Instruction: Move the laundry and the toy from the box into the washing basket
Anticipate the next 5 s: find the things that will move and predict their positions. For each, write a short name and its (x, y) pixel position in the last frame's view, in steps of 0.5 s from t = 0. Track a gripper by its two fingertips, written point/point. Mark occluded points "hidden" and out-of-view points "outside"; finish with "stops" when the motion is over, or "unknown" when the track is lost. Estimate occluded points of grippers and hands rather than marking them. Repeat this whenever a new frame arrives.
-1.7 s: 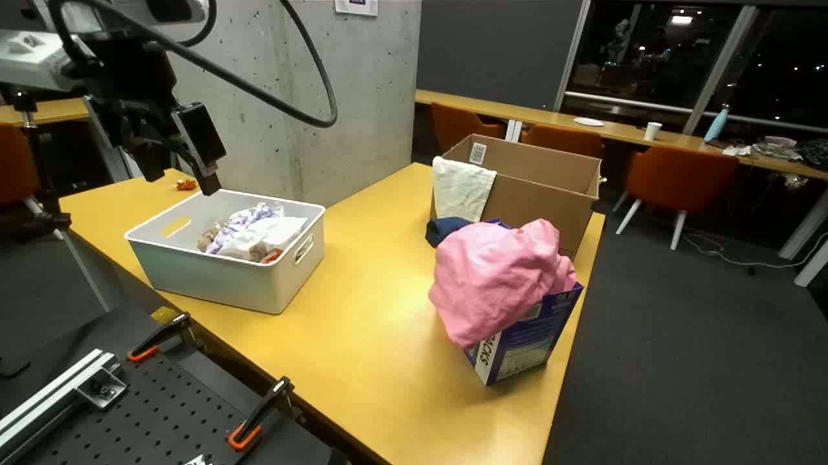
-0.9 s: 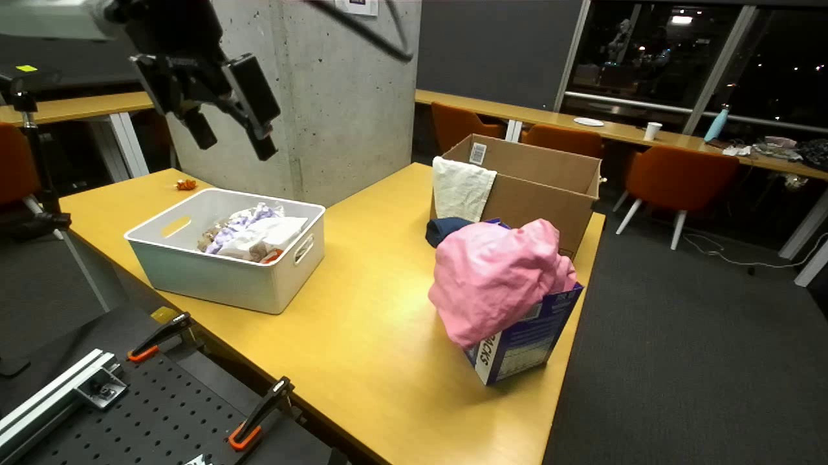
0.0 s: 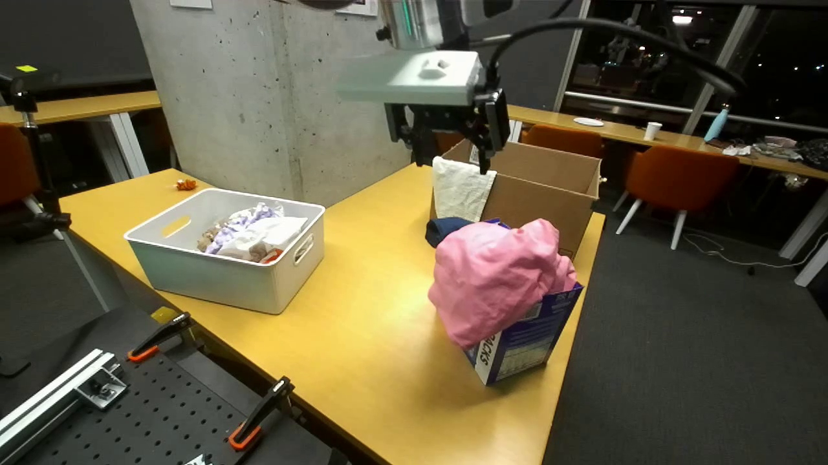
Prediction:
pink cloth: (498, 276) (498, 276) (498, 276) (499, 277) (501, 277) (503, 273) (506, 255) (471, 219) (392, 180) (386, 213) (373, 219)
gripper: (483, 170)/(425, 164) (520, 226)/(467, 212) (538, 260)/(487, 242) (532, 254)/(485, 238) (531, 260)/(494, 248) (522, 241)/(512, 238) (521, 211)/(519, 211) (473, 142)/(471, 141) (398, 94)/(396, 94) (395, 128)/(394, 128) (377, 154)/(376, 154)

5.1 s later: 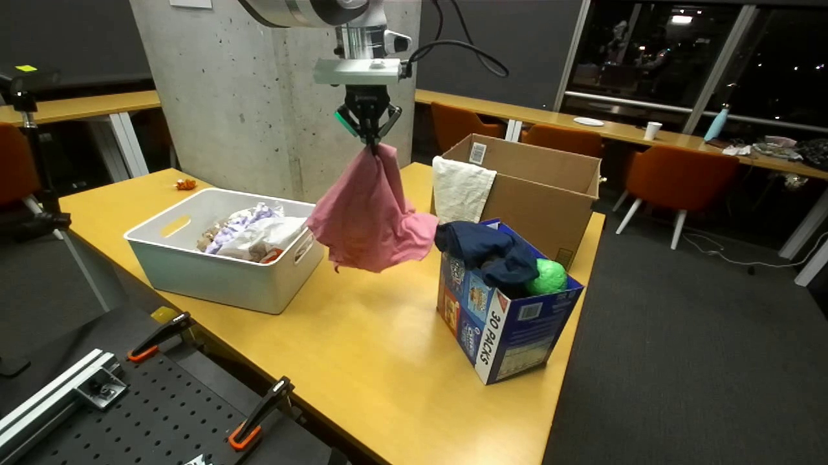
pink cloth: (371, 220) (324, 225) (310, 236) (298, 247) (312, 257) (336, 282) (342, 288) stops
gripper: (374, 155)/(373, 155) (335, 164)/(333, 164) (309, 173)/(308, 174) (287, 187)/(285, 187) (314, 159)/(290, 161) (384, 96)/(342, 104) (466, 141)/(420, 149) (478, 218)/(433, 221) (481, 240)/(449, 242) (470, 243)/(463, 243) (472, 214)/(470, 214)

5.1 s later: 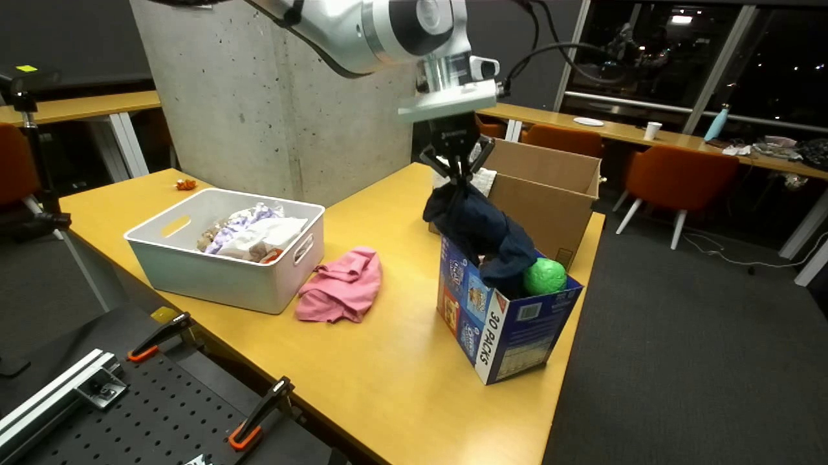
dark navy cloth: (481, 235) (421, 203) (339, 202) (309, 223) (319, 256) (327, 290) (322, 301) stops
gripper: (466, 194)/(464, 194) (396, 138)/(394, 138) (338, 153)/(337, 153) (297, 168)/(296, 169) (294, 169)/(281, 172) (330, 139)/(295, 147) (391, 118)/(346, 126) (461, 148)/(410, 149) (496, 206)/(444, 199) (522, 252)/(472, 241) (517, 255)/(470, 244)

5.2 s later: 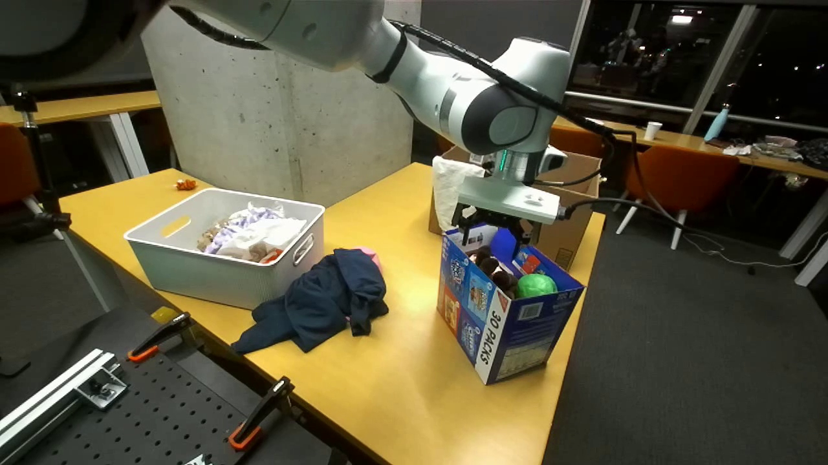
brown plush moose: (498, 278) (498, 278) (499, 275) (500, 271) (476, 246) (446, 217) (427, 214) (415, 225) (413, 244) (404, 276) (397, 297)
gripper: (512, 257)/(467, 245) (506, 262)/(473, 254) (496, 260)/(488, 258) (507, 249)/(500, 248) (511, 216)/(504, 215) (461, 168)/(453, 167) (416, 157)/(409, 157) (404, 189)/(397, 189) (397, 210)/(388, 210) (412, 209)/(381, 208) (403, 207)/(364, 205)

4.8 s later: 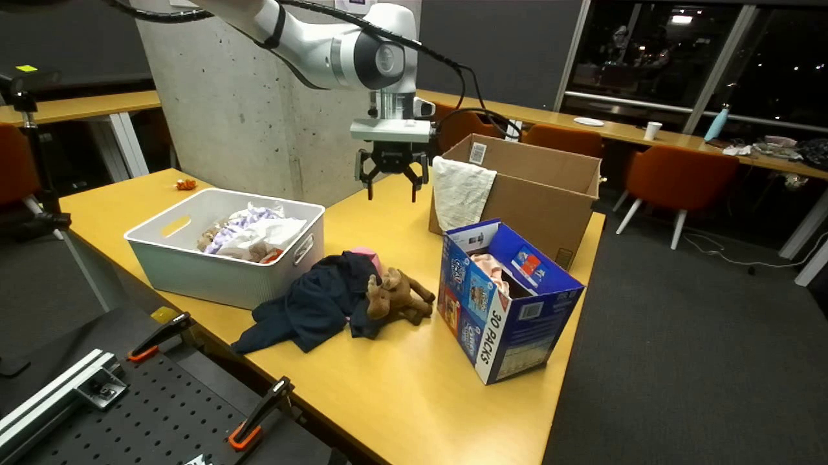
gripper: (413, 201)/(374, 200) (381, 221)/(340, 221) (344, 248)/(299, 252) (321, 256)/(275, 268) (299, 246)/(253, 260) (297, 243)/(250, 257) (300, 251)/(254, 265) (315, 265)/(273, 276) (318, 280)/(280, 289) (318, 292)/(289, 298) (315, 297)/(307, 299)

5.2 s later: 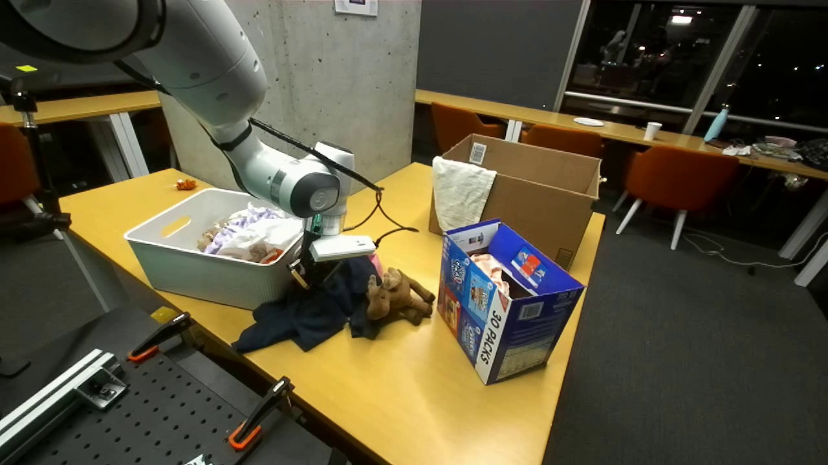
dark navy cloth: (320, 304) (320, 303) (342, 296) (366, 281) (383, 292) (383, 314) (381, 323) (381, 325) (380, 327) (383, 326) (384, 321)
gripper: (312, 296)/(310, 297) (311, 285)/(309, 286) (343, 255)/(341, 256) (377, 231)/(375, 231) (405, 248)/(402, 248) (427, 268)/(404, 268) (417, 275)/(376, 274) (406, 298)/(366, 297) (403, 305)/(366, 303) (406, 311)/(371, 309) (400, 309)/(379, 308)

